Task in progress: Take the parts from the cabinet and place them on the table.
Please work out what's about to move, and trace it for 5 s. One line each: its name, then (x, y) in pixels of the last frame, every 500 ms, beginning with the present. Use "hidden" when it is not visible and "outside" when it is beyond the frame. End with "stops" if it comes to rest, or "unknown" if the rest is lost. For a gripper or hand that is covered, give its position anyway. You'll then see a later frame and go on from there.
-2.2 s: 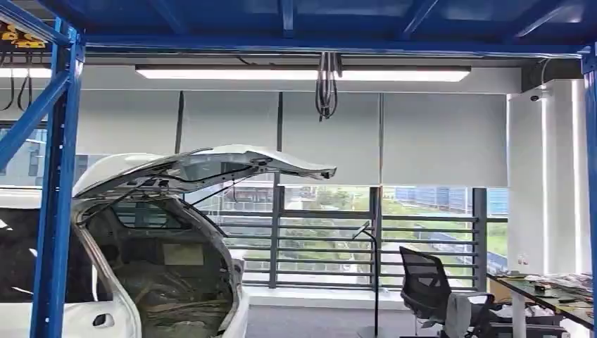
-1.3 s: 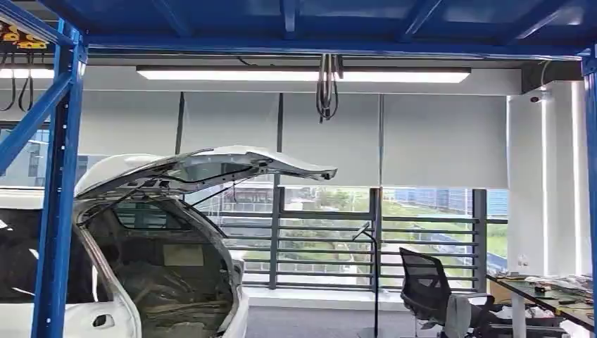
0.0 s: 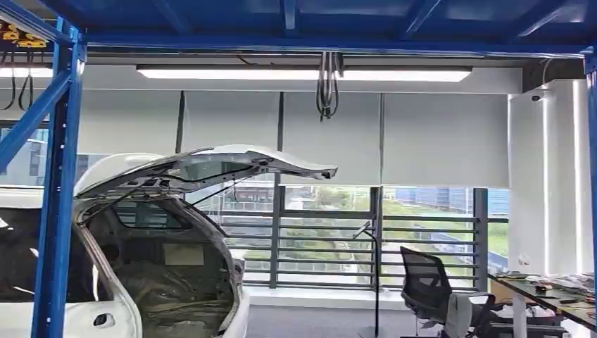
black plastic part: hidden hidden hidden (270, 324) (256, 327) (243, 330) (248, 329) (233, 330) (240, 331) (245, 331) hidden

